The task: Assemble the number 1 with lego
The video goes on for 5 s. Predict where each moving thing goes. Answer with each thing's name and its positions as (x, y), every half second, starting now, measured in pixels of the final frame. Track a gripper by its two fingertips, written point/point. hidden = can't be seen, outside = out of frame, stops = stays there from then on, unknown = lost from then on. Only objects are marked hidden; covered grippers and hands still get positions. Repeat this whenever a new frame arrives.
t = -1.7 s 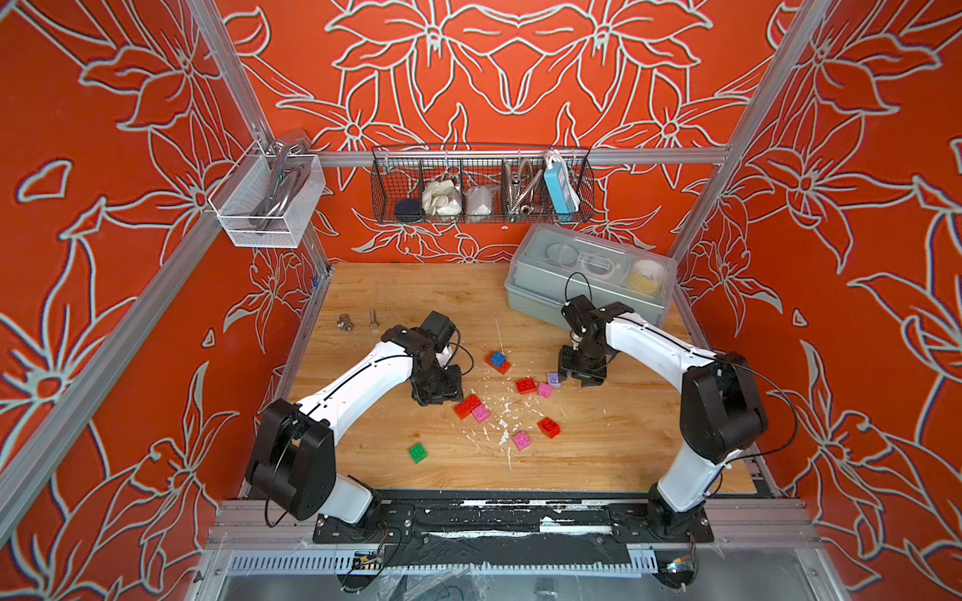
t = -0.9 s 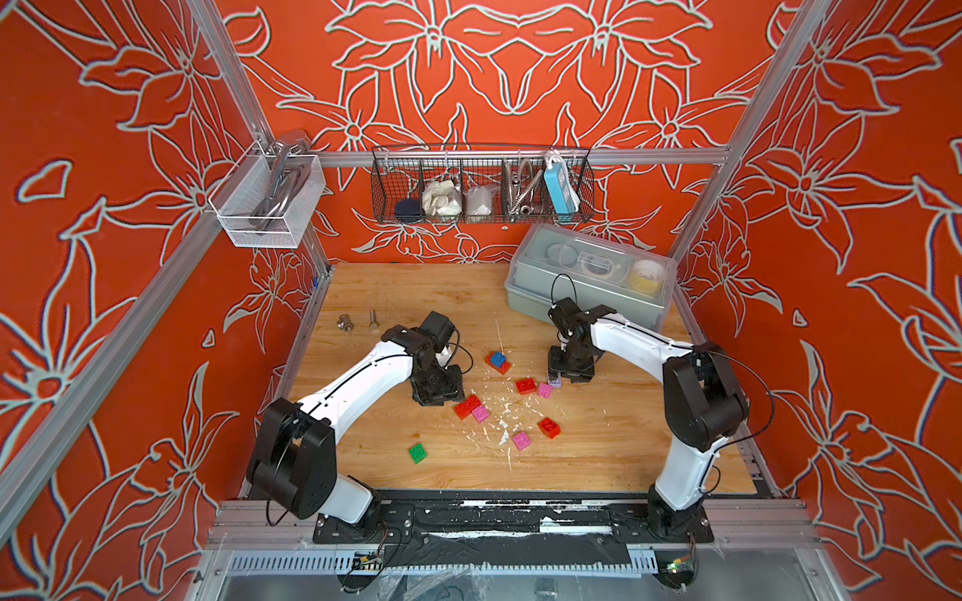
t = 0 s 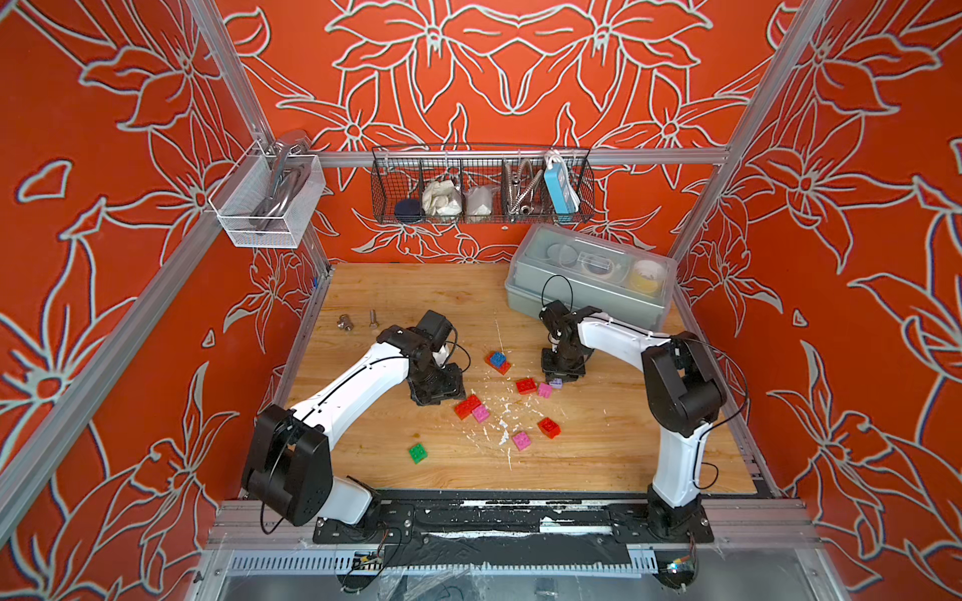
lavender lego brick: (556, 380) (539, 366) (522, 355) (514, 349) (513, 346) (511, 343) hidden hidden hidden (463, 379) (463, 379)
robot's left gripper: (441, 402)/(464, 397) (448, 376)/(470, 381) (470, 361)/(488, 386) (491, 340)/(503, 364) (504, 338)/(514, 360) (509, 334)/(517, 349) (497, 343)/(503, 352) (456, 366)/(466, 369) (456, 376)/(466, 377) (453, 377)/(473, 376) (416, 386)/(435, 380)
robot's right gripper: (549, 380)/(560, 381) (535, 363)/(546, 364) (511, 348)/(517, 353) (509, 340)/(511, 347) (507, 337)/(509, 343) (506, 337)/(507, 344) (515, 316)/(524, 331) (550, 331)/(569, 339) (560, 348)/(581, 351) (564, 352)/(591, 352) (493, 353)/(516, 351)

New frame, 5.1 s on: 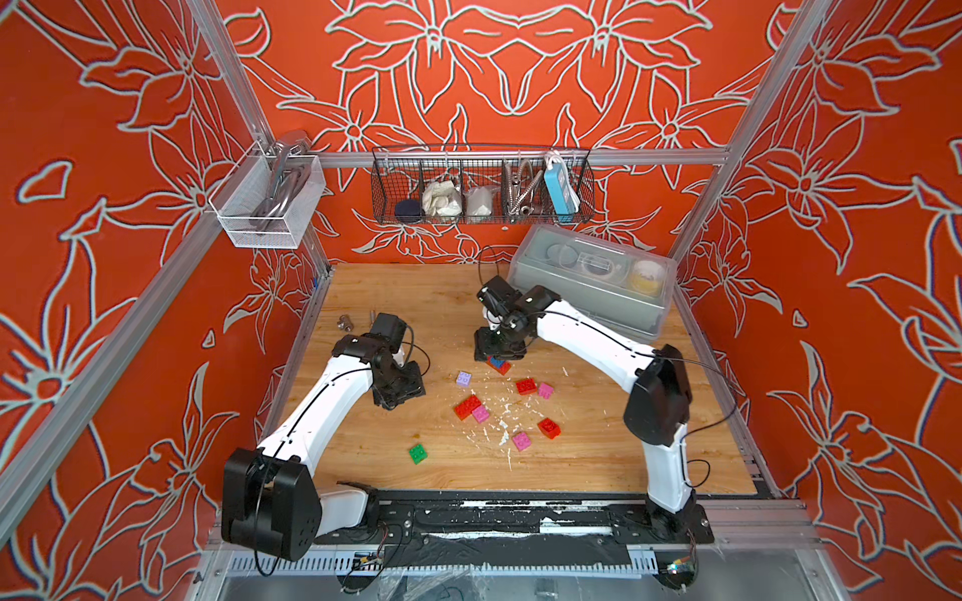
lavender lego brick: (463, 379) (463, 379) (466, 380) (469, 382) (471, 383) hidden hidden hidden hidden (496, 354) (495, 354)
robot's right gripper: (477, 357)/(499, 356) (457, 368)/(479, 371) (459, 375)/(477, 379) (463, 381)/(477, 382) (465, 383)/(477, 382) (493, 356)/(502, 350) stops

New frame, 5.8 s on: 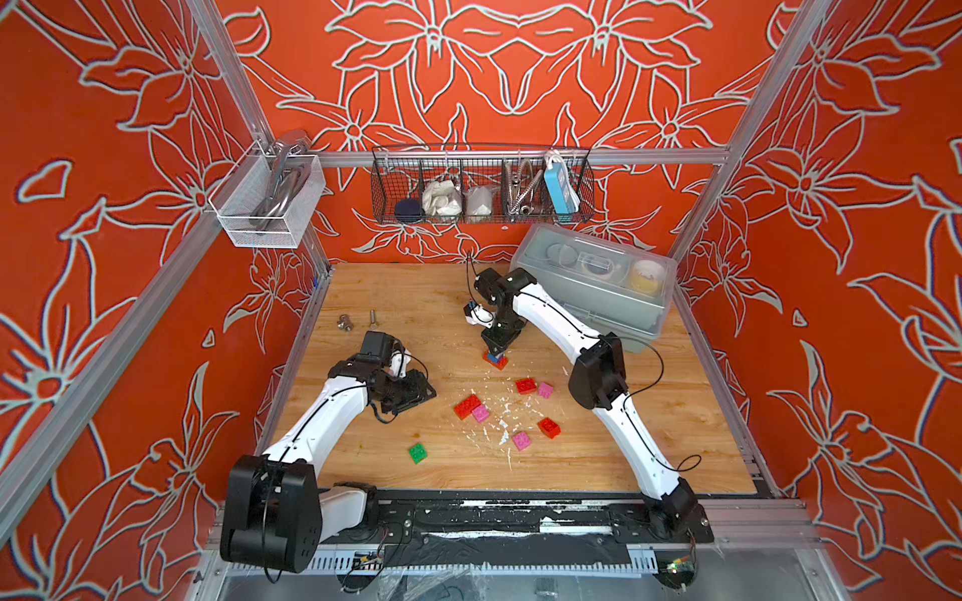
robot's left gripper: (419, 402)/(435, 394) (419, 402)/(435, 395) (419, 402)/(435, 395) (417, 402)/(434, 394) (415, 387)/(434, 379) (424, 393)/(446, 387) (431, 394)/(451, 388) stops
robot's right gripper: (495, 353)/(501, 346) (493, 354)/(499, 347) (492, 356)/(498, 347) (498, 350)/(507, 341) (506, 337)/(526, 324) (546, 394)/(566, 389) (539, 392)/(559, 394) (538, 386)/(559, 393) (534, 386)/(553, 393) (541, 392)/(563, 396) (545, 394)/(563, 395)

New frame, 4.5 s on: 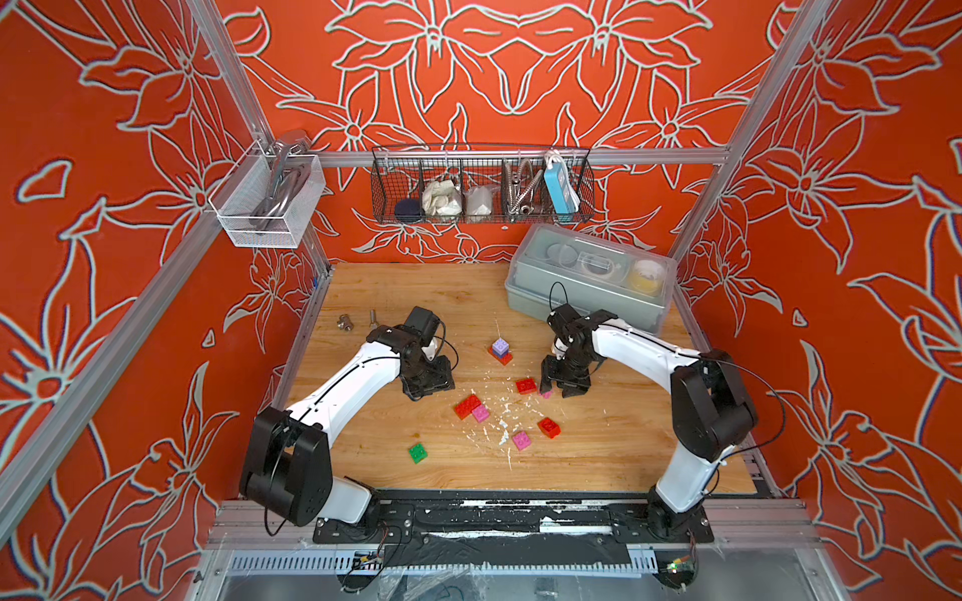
green lego brick: (418, 452) (418, 452) (418, 452) (418, 452) (418, 452) (419, 444) (434, 405) (466, 380) (484, 381) stops
robot's left gripper: (434, 392)/(454, 387) (434, 395)/(454, 389) (409, 439)/(433, 428) (409, 459)/(429, 446) (408, 461)/(428, 450) (414, 459)/(424, 454) (430, 398)/(440, 395) (462, 378)/(471, 377) (478, 385)/(500, 380) (423, 401)/(442, 394) (417, 407)/(435, 402)
robot's right gripper: (541, 392)/(563, 396) (545, 394)/(563, 395) (544, 385)/(564, 384) (541, 388)/(561, 387) (541, 382)/(560, 383) (542, 378)/(561, 380) (540, 361)/(559, 362) (544, 363)/(562, 363) (546, 364)/(569, 363) (502, 367)/(522, 371) (488, 372)/(506, 380)

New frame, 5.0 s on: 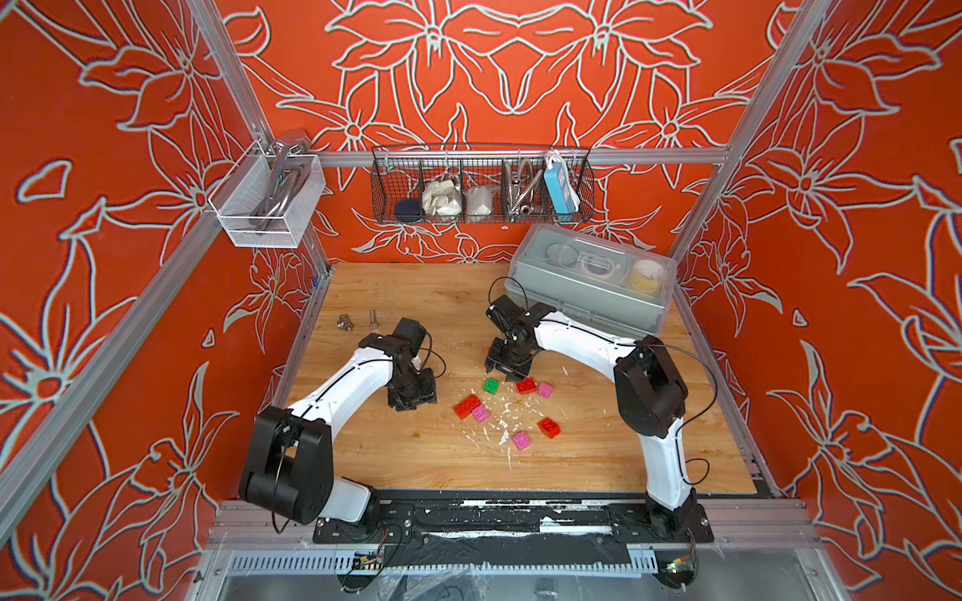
robot's right gripper: (488, 372)/(506, 380) (479, 376)/(496, 383) (472, 377)/(490, 379) (478, 382)/(495, 379) (475, 383)/(492, 381) (477, 385)/(492, 383) (480, 387)/(491, 385) (493, 355)/(504, 350) (494, 338)/(502, 331) (496, 347)/(502, 339) (499, 344)/(507, 337)

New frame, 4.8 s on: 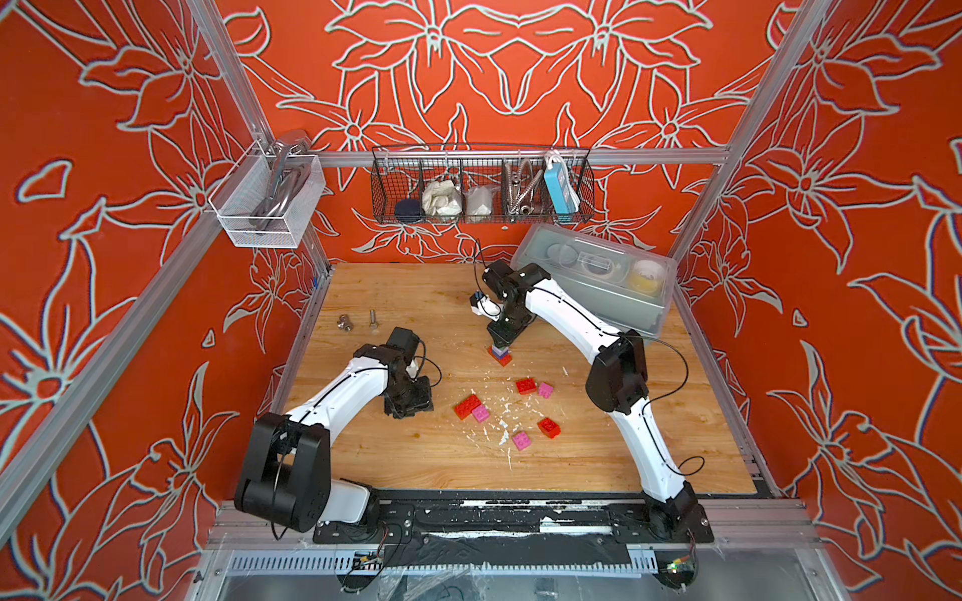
robot's right gripper: (498, 345)/(505, 338) (499, 346)/(506, 340) (499, 346)/(507, 339) (499, 344)/(508, 338) (496, 346)/(504, 339) (498, 355)/(514, 343) (528, 374)/(546, 363) (534, 405)/(552, 390) (518, 393)/(536, 378) stops

